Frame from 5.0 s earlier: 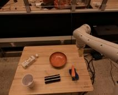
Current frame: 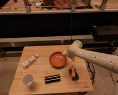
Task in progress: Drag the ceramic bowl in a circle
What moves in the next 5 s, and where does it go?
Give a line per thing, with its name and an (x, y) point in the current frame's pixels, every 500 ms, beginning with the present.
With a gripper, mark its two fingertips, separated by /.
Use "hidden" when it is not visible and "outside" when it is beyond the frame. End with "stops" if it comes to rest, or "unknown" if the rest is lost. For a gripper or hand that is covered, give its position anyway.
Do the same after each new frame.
robot's right gripper: (72, 60)/(62, 54) (72, 62)/(62, 56) (71, 62)/(61, 57) (70, 62)/(60, 57) (70, 62)/(60, 58) (70, 61)/(60, 58) (69, 61)/(59, 57) (69, 61)/(59, 57) stops

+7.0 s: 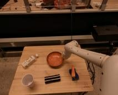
terracotta ceramic bowl: (55, 59) (55, 58) (57, 58) (62, 56) (67, 54) (64, 51) (59, 55) (60, 57) (67, 57) (70, 52) (68, 53)
robot's right gripper: (64, 59)/(61, 58) (63, 59)/(62, 59) (64, 59)/(64, 58) (72, 58)/(71, 58) (75, 54)/(74, 53) (71, 51)/(71, 51) (66, 53)/(66, 53) (67, 56)/(67, 56) (75, 57)/(74, 57) (78, 53)/(78, 52) (72, 51)/(71, 51)

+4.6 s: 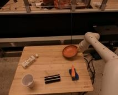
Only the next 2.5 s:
terracotta ceramic bowl: (70, 51) (67, 53) (65, 55) (64, 56) (71, 54) (72, 51)
robot's right gripper: (78, 52)/(77, 52) (70, 52)/(69, 52) (66, 55)/(65, 55) (72, 57)/(71, 56) (80, 55)/(80, 55) (77, 50)/(77, 49)

